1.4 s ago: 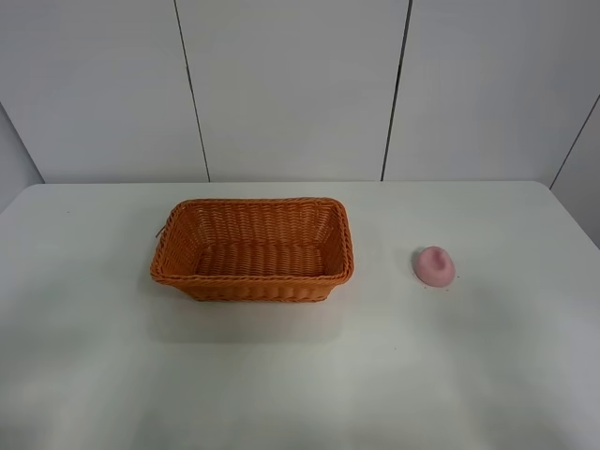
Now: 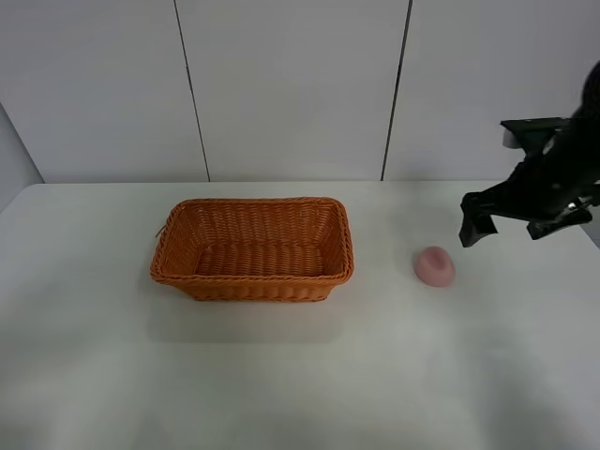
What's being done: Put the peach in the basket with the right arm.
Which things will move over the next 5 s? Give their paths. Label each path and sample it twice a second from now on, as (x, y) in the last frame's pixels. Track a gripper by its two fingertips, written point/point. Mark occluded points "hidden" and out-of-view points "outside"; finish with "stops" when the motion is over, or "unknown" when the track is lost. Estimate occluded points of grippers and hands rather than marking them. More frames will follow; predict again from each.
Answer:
pink peach: (435, 266) (435, 266) (435, 266) (435, 266) (435, 266) (440, 215) (441, 163) (344, 162) (278, 222) (269, 256) (269, 260)
black robot gripper: (465, 247)/(534, 239) (432, 238)/(490, 233) (410, 256)/(465, 248) (406, 272)/(460, 264) (425, 273)/(433, 270) (435, 220)/(440, 217) (436, 168)/(441, 165) (340, 166)/(344, 162) (274, 225)/(279, 222) (246, 265)/(289, 241) (233, 220)/(287, 194)

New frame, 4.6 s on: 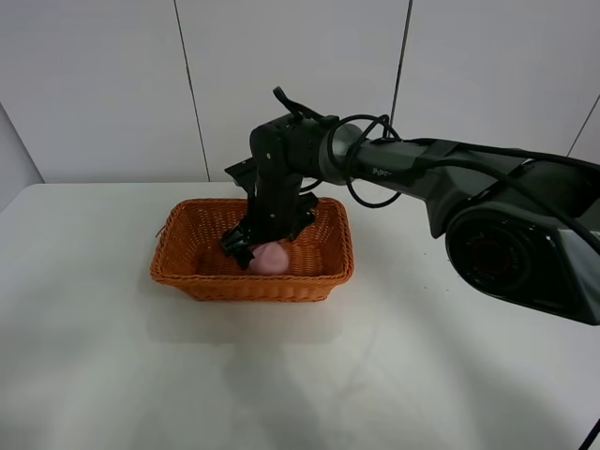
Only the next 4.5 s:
black robot gripper: (244, 269)/(292, 242) (233, 214)/(287, 188) (245, 182)/(302, 158) (391, 142)/(448, 135) (426, 138)/(483, 137) (447, 168)/(510, 165) (521, 282)/(586, 279) outside outside outside

